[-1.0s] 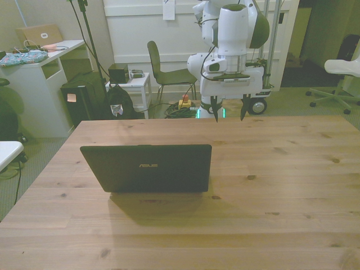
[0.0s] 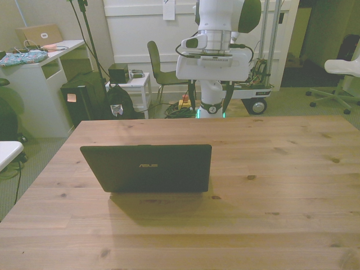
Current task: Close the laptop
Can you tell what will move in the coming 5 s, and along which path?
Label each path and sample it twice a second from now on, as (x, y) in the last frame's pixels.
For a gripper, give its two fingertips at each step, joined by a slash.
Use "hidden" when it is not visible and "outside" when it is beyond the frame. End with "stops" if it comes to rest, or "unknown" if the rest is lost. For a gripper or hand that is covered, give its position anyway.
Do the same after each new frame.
black ASUS laptop: (151, 168) (151, 168) (151, 168) (151, 168) (151, 168) (151, 168) (151, 168) (151, 168) (151, 166) (152, 161) (154, 157)
gripper: (195, 111)/(222, 112) (181, 99)/(212, 101) (155, 87)/(190, 91) (119, 104)/(155, 109) (108, 134)/(148, 138) (111, 147)/(149, 150) (114, 152)/(146, 154) (121, 158)/(143, 160) (141, 162)/(146, 162) (152, 145)/(152, 145) (161, 139)/(161, 139)

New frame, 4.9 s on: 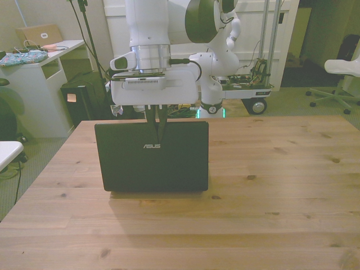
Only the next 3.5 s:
black ASUS laptop: (154, 157) (155, 156) (157, 158) (158, 161) (159, 163) (160, 163) (160, 165) (160, 171)
gripper: (159, 140)/(159, 140) (173, 132)/(173, 132) (180, 130)/(180, 130) (175, 129)/(175, 129) (181, 130)/(181, 130) (178, 118)/(178, 118) (166, 136)/(166, 136) (164, 146)/(164, 146)

